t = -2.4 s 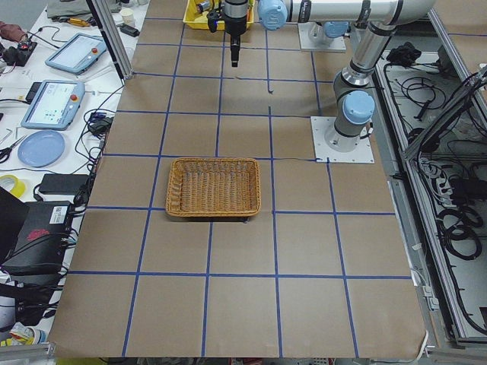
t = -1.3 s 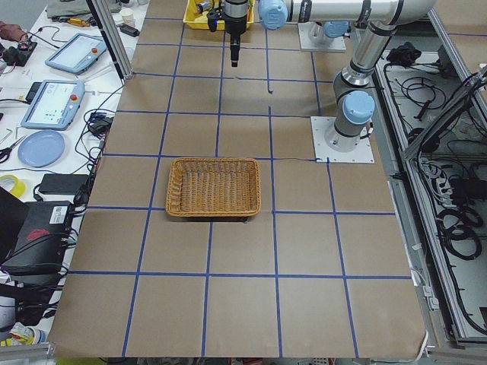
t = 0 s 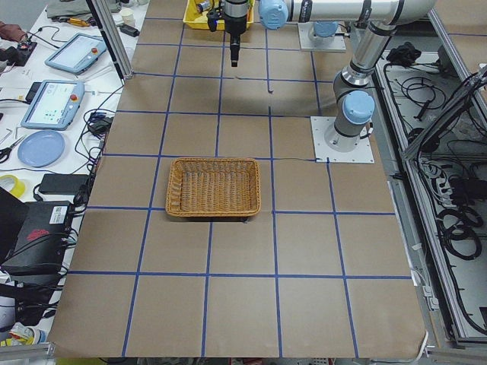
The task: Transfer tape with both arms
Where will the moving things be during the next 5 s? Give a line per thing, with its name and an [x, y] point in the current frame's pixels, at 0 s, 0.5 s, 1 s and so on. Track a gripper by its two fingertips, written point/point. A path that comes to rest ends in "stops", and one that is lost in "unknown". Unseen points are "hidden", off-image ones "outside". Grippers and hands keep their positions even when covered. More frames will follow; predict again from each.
yellow tape roll: hidden hidden hidden hidden hidden hidden hidden hidden [208, 56] [206, 59] [202, 67]
robot's right gripper: outside outside outside [225, 7]/[219, 2] [223, 8]/[220, 5] [220, 3]/[218, 1] outside [202, 2]/[200, 0] [205, 35]/[205, 33] [208, 58]/[208, 55] [200, 64]/[200, 62]

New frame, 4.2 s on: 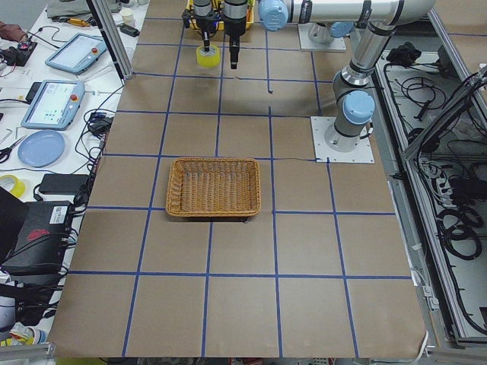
yellow tape roll: [208, 56] [204, 63] [200, 70] [199, 72] [199, 72] [199, 72] [199, 72] [199, 72] [199, 72] [194, 68] [188, 64]
robot's left gripper: [234, 69]/[234, 55] [234, 70]/[234, 56] [233, 70]/[234, 56] [229, 77]/[230, 62] [211, 82]/[211, 66] [195, 78]/[196, 63] [192, 76]/[193, 61] [197, 81]/[197, 66] [199, 83]/[198, 72] [197, 77]/[197, 73] [189, 73]/[190, 69]
robot's right gripper: [209, 50]/[208, 48] [204, 61]/[204, 59] [200, 66]/[200, 64] [199, 61]/[198, 54] [206, 17]/[206, 6] outside outside stops

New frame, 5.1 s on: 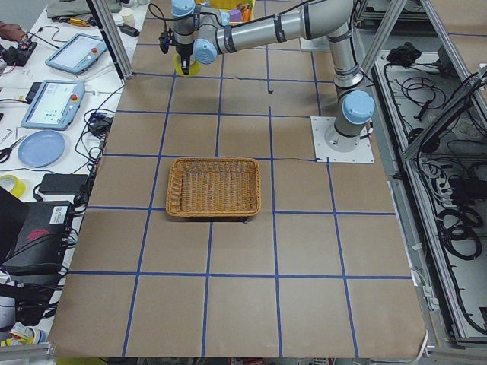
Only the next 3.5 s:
yellow tape roll: [187, 63] [197, 107] [207, 151] [212, 168] [216, 184] [218, 189] stops
robot's left gripper: [187, 75]/[188, 71] [190, 111]/[191, 107] [204, 164]/[205, 159] [213, 188]/[214, 183] [213, 196]/[214, 189] [209, 189]/[211, 169] [216, 138]/[212, 118] [214, 85]/[214, 69]

